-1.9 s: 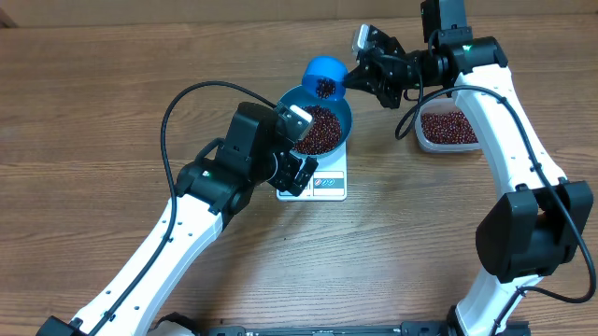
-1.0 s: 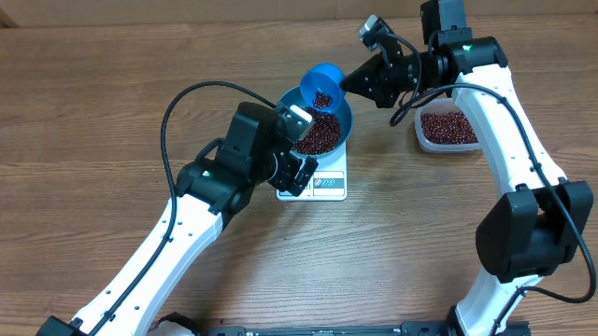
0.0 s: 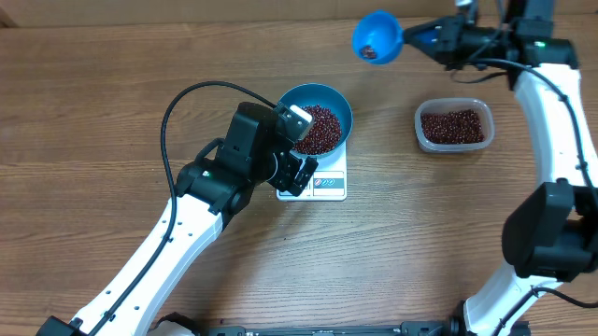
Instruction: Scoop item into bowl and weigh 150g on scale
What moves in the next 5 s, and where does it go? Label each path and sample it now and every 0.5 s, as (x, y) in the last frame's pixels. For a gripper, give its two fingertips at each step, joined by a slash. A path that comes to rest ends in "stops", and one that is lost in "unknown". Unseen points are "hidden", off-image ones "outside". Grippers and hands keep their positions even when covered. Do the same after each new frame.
blue plastic scoop: (385, 37) (442, 63) (487, 86) (483, 92) (479, 95) (483, 99) (485, 99) (483, 97) (481, 95) (473, 104) (464, 112)
robot's right gripper: (407, 36)/(407, 36) (480, 59)/(480, 59) (500, 83)/(500, 83) (487, 88)/(487, 88) (487, 94)/(487, 94) (482, 94)/(482, 94) (488, 90)/(488, 90) (487, 91)/(487, 91) (482, 87)/(482, 87) (472, 87)/(472, 87) (472, 97)/(472, 97)

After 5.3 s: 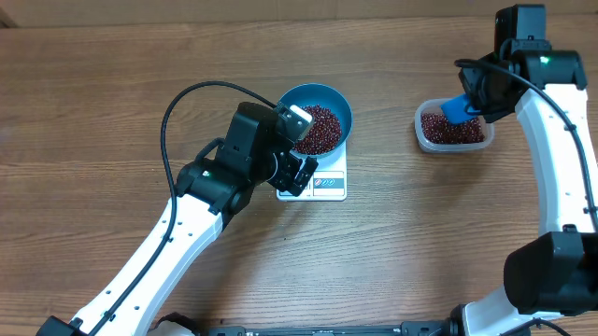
blue plastic scoop: (462, 108) (450, 127) stops
robot's right gripper: (473, 94)/(473, 94) (452, 116)/(458, 129) (455, 102)/(474, 145) (467, 105)/(487, 149) (467, 157)/(494, 200) (466, 150)/(493, 193) (453, 113)/(492, 143) (446, 123)/(496, 129) (456, 114)/(512, 119) (457, 108)/(514, 113) (457, 108)/(514, 113)

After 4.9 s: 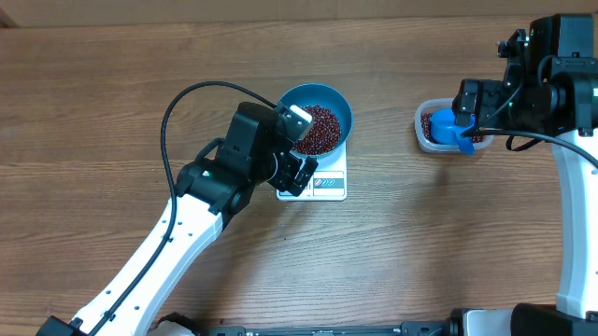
robot's left gripper: (274, 135)/(314, 163) (274, 135)/(314, 163) (274, 135)/(314, 163) (274, 136)/(314, 163) (281, 153)/(316, 176) (280, 156)/(317, 177) (281, 157)/(317, 177) (277, 171)/(315, 189) (279, 167)/(317, 184) (283, 154)/(321, 172) (277, 177)/(316, 191)

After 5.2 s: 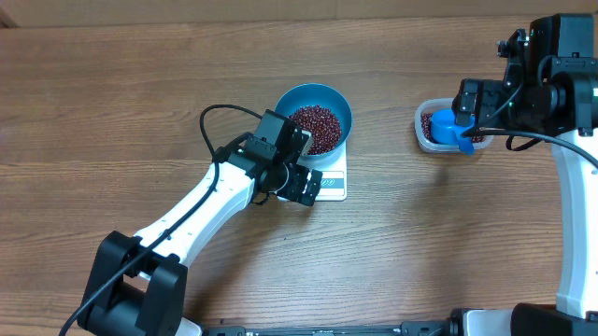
robot's left gripper: (279, 177)/(319, 190) (279, 161)/(317, 181) (241, 140)/(283, 169) (191, 191)/(242, 217) (177, 215)/(231, 234) (154, 198)/(212, 204) (137, 186)/(194, 182) (145, 201)/(196, 194) (149, 200)/(200, 195) stops

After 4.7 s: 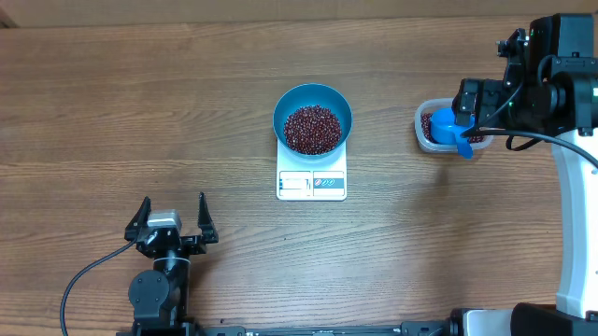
robot's right gripper: (457, 107)/(514, 112) (458, 107)/(514, 112) (447, 65)/(499, 69) (434, 93)/(484, 88) (426, 168)/(476, 159) (424, 189)/(473, 181) stops

